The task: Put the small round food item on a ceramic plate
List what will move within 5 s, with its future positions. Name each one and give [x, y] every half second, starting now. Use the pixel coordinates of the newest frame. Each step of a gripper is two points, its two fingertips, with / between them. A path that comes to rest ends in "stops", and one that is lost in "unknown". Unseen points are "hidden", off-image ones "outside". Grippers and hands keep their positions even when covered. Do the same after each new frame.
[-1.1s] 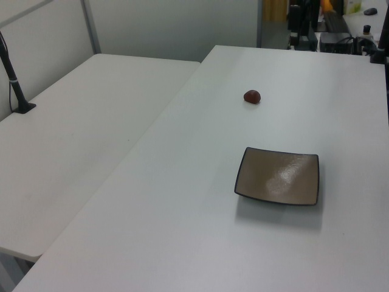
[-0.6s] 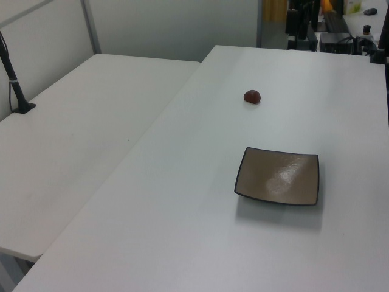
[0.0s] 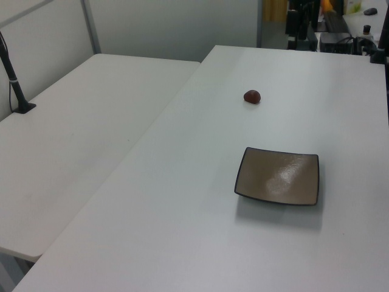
gripper: [302, 40]/[292, 50] [295, 43]/[285, 53] [285, 40]/[269, 47] [274, 38]/[256, 44] [264, 38]/[244, 43] [265, 46]/[245, 51] [271, 58]/[251, 63] [264, 75]/[245, 80] [261, 87]/[245, 94] [259, 95]/[246, 101] [254, 98]/[250, 100]

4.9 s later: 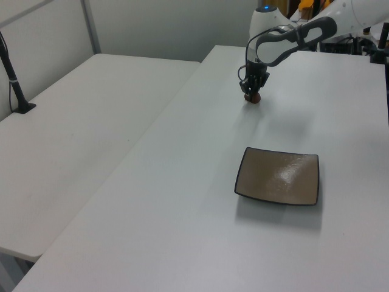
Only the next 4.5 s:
small round reddish-brown food item: [252, 97] [255, 88] [266, 69] [288, 80] [300, 119] [282, 156] [271, 176] [273, 181] [275, 184] [275, 185]
gripper: [254, 98]/[250, 100] [255, 90]/[253, 91] [266, 72]/[265, 73] [289, 82]/[288, 83] [300, 122]/[300, 124] [284, 165]/[284, 167] [269, 181]/[268, 183] [273, 177]/[270, 186] [274, 139]/[268, 153] [288, 65]/[275, 73]

